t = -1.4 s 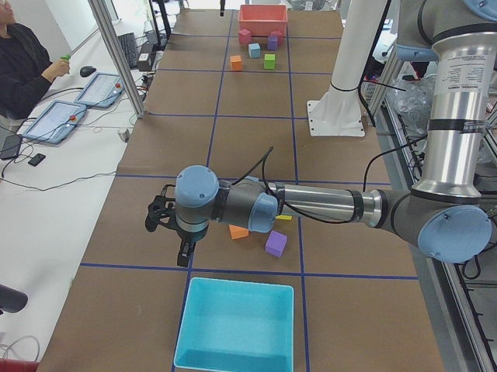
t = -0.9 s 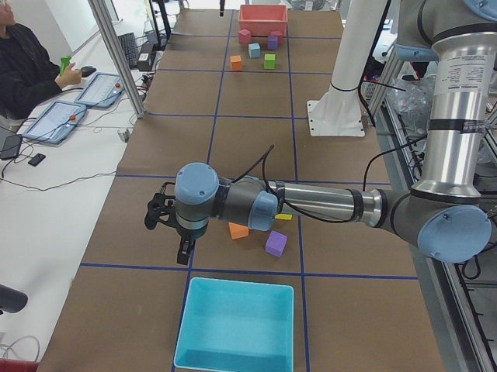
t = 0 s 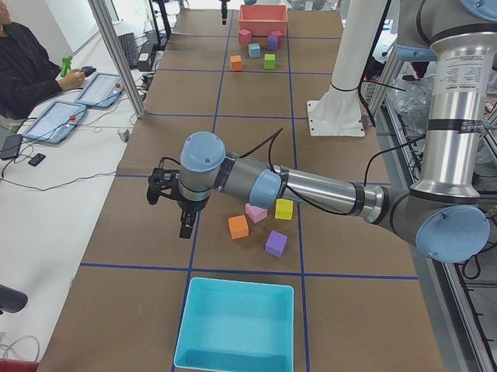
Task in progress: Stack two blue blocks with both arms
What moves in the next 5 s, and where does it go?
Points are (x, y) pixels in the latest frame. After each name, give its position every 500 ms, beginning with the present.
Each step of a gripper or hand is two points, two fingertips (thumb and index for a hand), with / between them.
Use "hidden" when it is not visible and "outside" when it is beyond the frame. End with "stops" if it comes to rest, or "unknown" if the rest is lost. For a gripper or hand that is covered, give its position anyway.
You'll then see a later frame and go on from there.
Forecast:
robot's left gripper: (189, 221)/(193, 194) (202, 207)/(205, 182) (212, 208)/(214, 184) stops
robot's right gripper: (228, 29)/(227, 23) (242, 38)/(242, 31) (248, 44)/(247, 37) (250, 47)/(247, 40) (253, 51)/(249, 44) (255, 53)/(251, 46) (255, 52)/(251, 45) (258, 51)/(253, 44) (257, 51)/(253, 44) (256, 52)/(252, 45) (255, 54)/(252, 49)

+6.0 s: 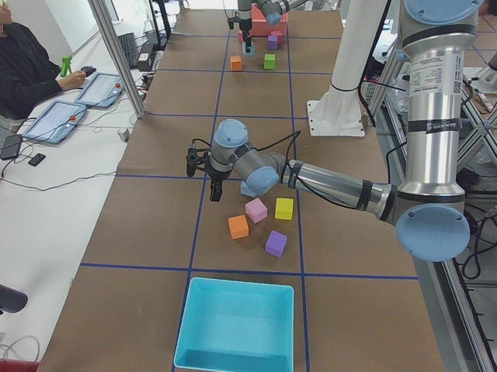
light blue block: (248, 49) (246, 52) (244, 56) (246, 61) (249, 68) (252, 75) (254, 82) (253, 90) (249, 99) (246, 106) (245, 110)
hand on the left: (79, 71)/(85, 74) (80, 72)/(86, 74) (81, 73)/(87, 74) (80, 73)/(86, 74) (79, 72)/(85, 74) (79, 72)/(85, 74) (80, 72)/(86, 74) (71, 77)/(76, 80) (51, 86)/(55, 90) (35, 94)/(38, 99) (36, 93)/(39, 99)
robot's left gripper: (212, 199)/(213, 176) (218, 187)/(218, 167) (230, 181)/(230, 163) (238, 181)/(242, 165) (240, 181)/(247, 166) (240, 189)/(249, 175) stops
robot's right gripper: (248, 52)/(246, 48) (241, 46)/(240, 42) (241, 55)/(240, 50) (245, 66)/(244, 61) (248, 72)/(248, 66) (250, 79)/(250, 73) (253, 88)/(253, 81) (253, 94)/(253, 87) (247, 105)/(248, 97) (244, 111)/(245, 104) (243, 114)/(244, 107)

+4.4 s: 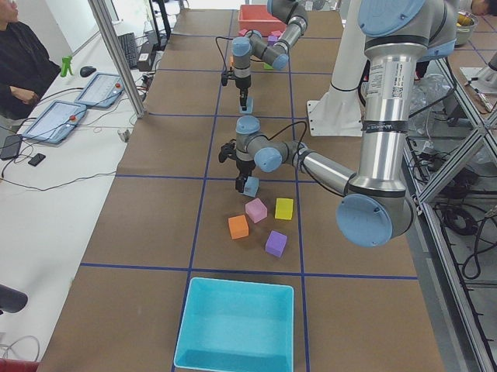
light blue block: (249, 186) (249, 186) (249, 186) (249, 186) (249, 185) (249, 179) (247, 151) (244, 122) (242, 95) (243, 99) (243, 100)
hand on the left: (35, 94)/(38, 99) (36, 93)/(39, 99) (36, 93)/(40, 98) (30, 57)/(38, 61) (40, 55)/(50, 59) (50, 57)/(61, 61) (54, 58)/(63, 62) (57, 59)/(65, 63) stops
robot's left gripper: (241, 192)/(248, 177) (241, 192)/(248, 177) (241, 191)/(248, 176) (241, 194)/(248, 179) (243, 194)/(250, 181) (245, 183)/(250, 175) (242, 136)/(245, 128) (239, 110)/(241, 102) (239, 101)/(240, 94) (240, 105)/(241, 98) (240, 109)/(241, 102)
robot's right gripper: (244, 110)/(245, 103) (243, 114)/(244, 106) (243, 115)/(244, 105) (238, 105)/(240, 95) (234, 95)/(236, 85) (231, 89)/(233, 80) (228, 79)/(229, 70) (217, 49)/(218, 41) (214, 18)/(212, 10) (216, 9)/(215, 2) (216, 9)/(215, 2)

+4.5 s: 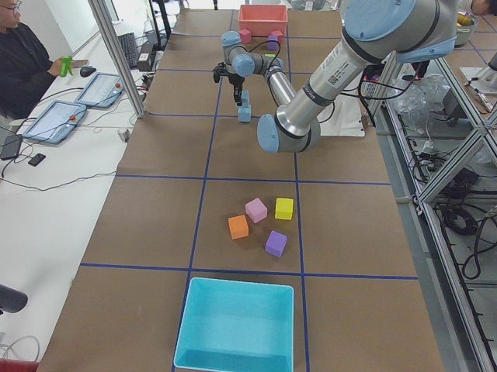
hand on the left: (61, 60)/(67, 64) (60, 59)/(66, 62) (59, 57)/(65, 60) (60, 58)/(66, 60) (73, 67)/(79, 69) (80, 71)/(86, 74) stops
robot's left gripper: (240, 106)/(241, 99) (240, 109)/(241, 102) (240, 111)/(241, 104) (242, 110)/(243, 102) (244, 110)/(244, 103) (243, 109)/(244, 102) (243, 110)/(244, 102) (241, 107)/(243, 95) (219, 98)/(223, 85) (181, 121)/(190, 106) (158, 160)/(167, 139)

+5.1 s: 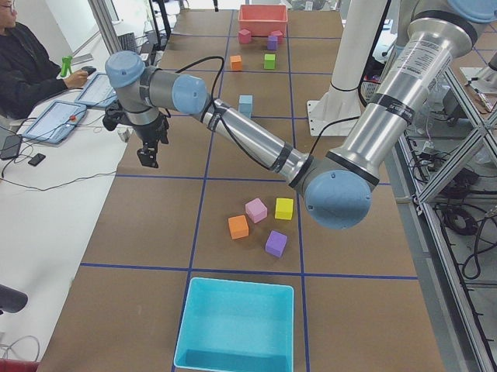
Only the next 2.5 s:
robot's left gripper: (156, 169)/(165, 147) (158, 198)/(168, 173) (161, 219)/(172, 192) (163, 232)/(174, 204) (158, 260)/(170, 232) (157, 265)/(169, 237)

